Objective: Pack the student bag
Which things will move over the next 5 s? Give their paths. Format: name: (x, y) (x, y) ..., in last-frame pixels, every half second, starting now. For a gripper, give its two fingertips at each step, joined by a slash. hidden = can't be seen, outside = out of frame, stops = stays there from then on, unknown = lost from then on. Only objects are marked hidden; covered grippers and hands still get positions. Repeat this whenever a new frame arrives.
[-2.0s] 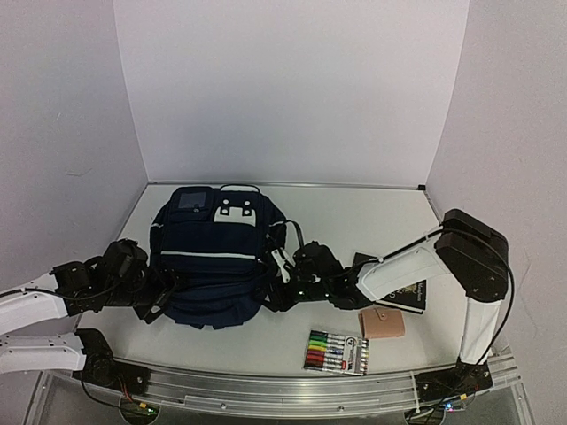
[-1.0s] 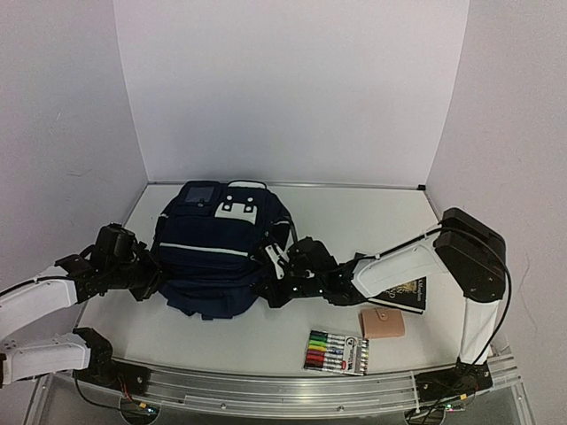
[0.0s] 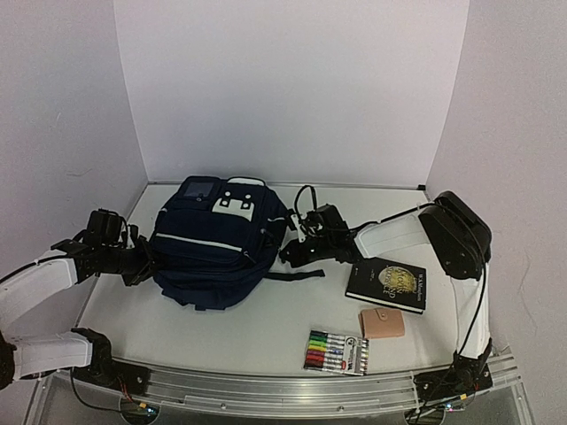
navy blue backpack: (219, 241) (225, 241) (239, 245) (242, 248) (242, 248) (241, 248) (240, 249) (239, 249) (238, 250) (238, 253) (240, 256)
left gripper: (160, 265)/(159, 261) (165, 262)/(163, 258) (175, 257)/(174, 252) (177, 256)/(176, 251) (177, 257)/(176, 250) (171, 265)/(173, 250) (168, 270)/(171, 251) (169, 268)/(170, 257) (169, 266)/(168, 262) (169, 265)/(168, 261) (167, 260)/(166, 256)
right gripper: (283, 261)/(280, 254) (290, 253)/(288, 246) (305, 244)/(304, 235) (295, 272)/(292, 265) (291, 272)/(289, 265) (290, 269)/(288, 263) (289, 268)/(287, 261) (288, 268)/(285, 262) (284, 272)/(281, 266) (265, 286)/(263, 280) (242, 296)/(241, 290)

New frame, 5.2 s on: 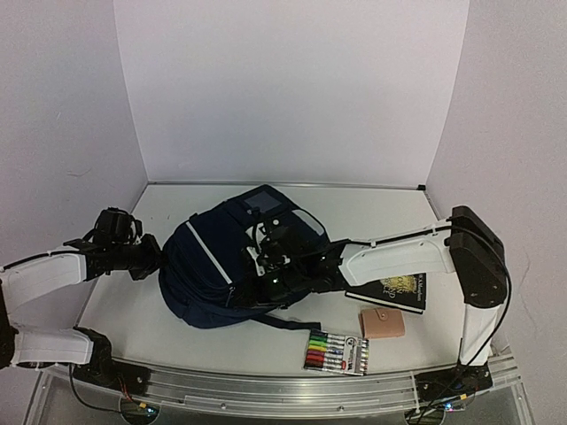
navy blue backpack: (241, 258) (245, 255) (248, 254) (250, 249) (252, 244) stops
left gripper: (167, 259)/(166, 254) (172, 241)/(171, 236) (175, 220)/(175, 216) (180, 223)/(179, 217) (185, 227)/(184, 217) (191, 238)/(192, 225) (203, 277)/(211, 257) (206, 279)/(209, 260) (206, 277)/(208, 260) (203, 272)/(204, 260) (201, 270)/(202, 260)
right gripper: (232, 301)/(231, 295) (219, 296)/(220, 290) (226, 276)/(223, 264) (234, 281)/(231, 270) (242, 286)/(239, 275) (249, 290)/(245, 279) (247, 287)/(244, 276) (247, 287)/(244, 276) (246, 287)/(242, 276) (244, 284)/(240, 274) (237, 279)/(234, 271)

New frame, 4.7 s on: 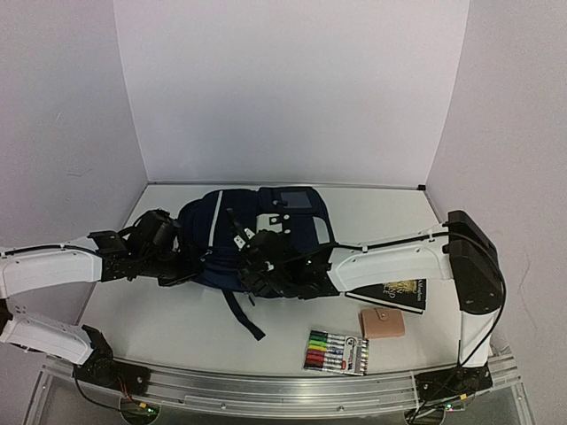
navy blue backpack: (254, 241) (254, 241) (253, 242) (253, 242) (255, 243) (260, 249) (263, 255) (262, 257) (260, 255) (260, 255) (260, 263)
left gripper: (202, 270)/(203, 260) (200, 270)/(201, 259) (198, 270)/(200, 258) (198, 270)/(200, 258) (193, 262)/(194, 252) (187, 246)/(186, 240) (184, 235)/(183, 231) (183, 235)/(183, 232) (182, 236)/(181, 232) (183, 234)/(182, 231) (193, 223)/(192, 220)
right gripper: (243, 283)/(239, 274) (232, 276)/(229, 269) (220, 268)/(218, 263) (207, 261)/(204, 256) (214, 267)/(211, 261) (239, 275)/(236, 269) (255, 274)/(252, 268) (258, 269)/(254, 262) (228, 267)/(225, 262) (215, 268)/(212, 263) (233, 260)/(228, 247)

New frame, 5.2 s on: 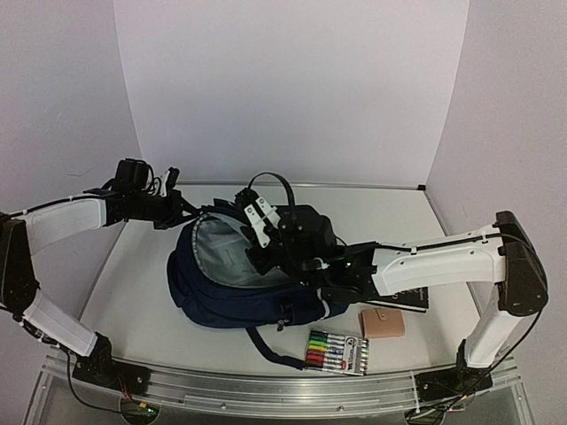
navy blue backpack: (259, 269) (266, 267) (269, 268) (268, 266) (274, 248) (275, 244) (275, 244) (271, 239) (261, 228) stops
left gripper: (201, 213)/(200, 211) (214, 211)/(214, 208) (216, 207)/(215, 204) (183, 197)/(181, 194) (178, 228)/(176, 225) (176, 239)/(175, 234) (184, 265)/(193, 241) (220, 268)/(223, 247) (226, 251)/(229, 230) (222, 256)/(225, 235) (218, 261)/(222, 240)
right gripper: (248, 252)/(242, 230) (255, 251)/(248, 230) (256, 249)/(249, 229) (239, 246)/(235, 230) (229, 216)/(225, 207) (282, 192)/(278, 179) (349, 264)/(348, 240) (322, 265)/(321, 243) (299, 236)/(298, 211) (321, 260)/(313, 233) (343, 283)/(329, 255)

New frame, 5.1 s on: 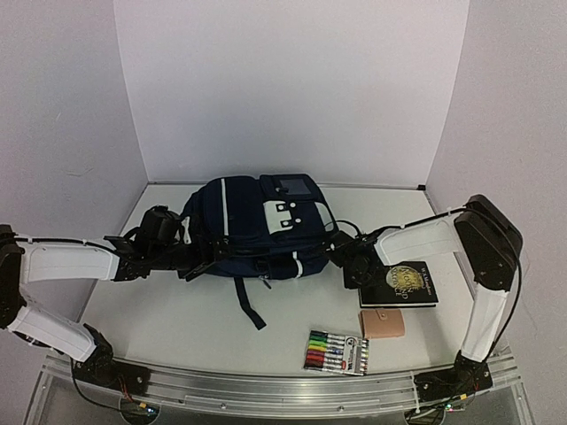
navy blue backpack: (260, 228) (260, 228) (260, 228) (260, 228) (260, 228) (260, 228) (257, 227) (245, 223) stops
black book with gold emblem: (396, 283) (401, 283) (405, 282) (405, 282) (405, 282) (375, 279) (346, 277) (322, 276) (321, 278) (313, 288) (306, 296)
left gripper: (217, 261)/(221, 241) (215, 259)/(220, 241) (213, 259)/(218, 241) (211, 262)/(217, 246) (208, 264)/(213, 248) (223, 273)/(229, 256) (240, 280)/(248, 263) (260, 282)/(271, 265) (268, 285)/(274, 268) (255, 299)/(267, 278) (250, 308)/(263, 286)
right gripper: (346, 286)/(331, 258) (337, 281)/(316, 252) (322, 275)/(301, 250) (391, 271)/(369, 254) (448, 276)/(426, 259) (414, 279)/(394, 266) (380, 280)/(361, 271) (356, 272)/(336, 265) (356, 252)/(337, 247) (340, 266)/(322, 259) (329, 277)/(311, 268)

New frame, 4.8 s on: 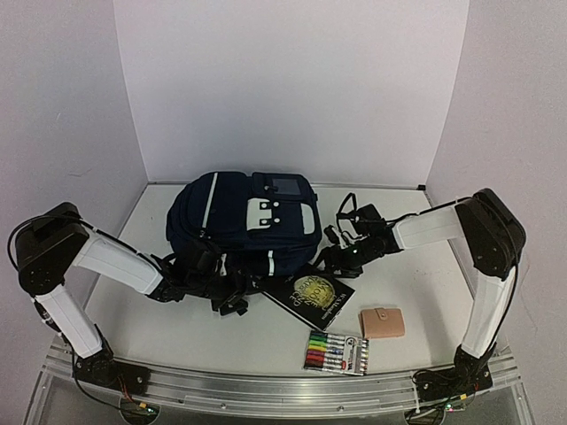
black book with gold emblem: (308, 295) (303, 298) (298, 300) (293, 301) (289, 302) (290, 302) (291, 303) (291, 303) (288, 303) (277, 306) (269, 310)
pack of colored markers: (337, 352) (335, 355) (333, 356) (324, 350) (317, 345) (322, 347) (327, 348) stops
left gripper: (247, 307)/(263, 283) (253, 309)/(263, 291) (260, 310)/(261, 296) (260, 309)/(257, 293) (260, 309)/(254, 291) (261, 309)/(254, 290) (262, 308)/(253, 288) (257, 307)/(251, 285) (257, 311)/(249, 289) (248, 315)/(240, 293) (243, 324)/(242, 306)
right gripper: (330, 275)/(313, 267) (327, 279)/(309, 270) (323, 282)/(306, 274) (319, 285)/(307, 278) (315, 287)/(308, 281) (311, 287)/(299, 280) (308, 287)/(292, 279) (329, 288)/(310, 282) (318, 298)/(302, 291) (308, 303)/(290, 294) (301, 306)/(283, 298)

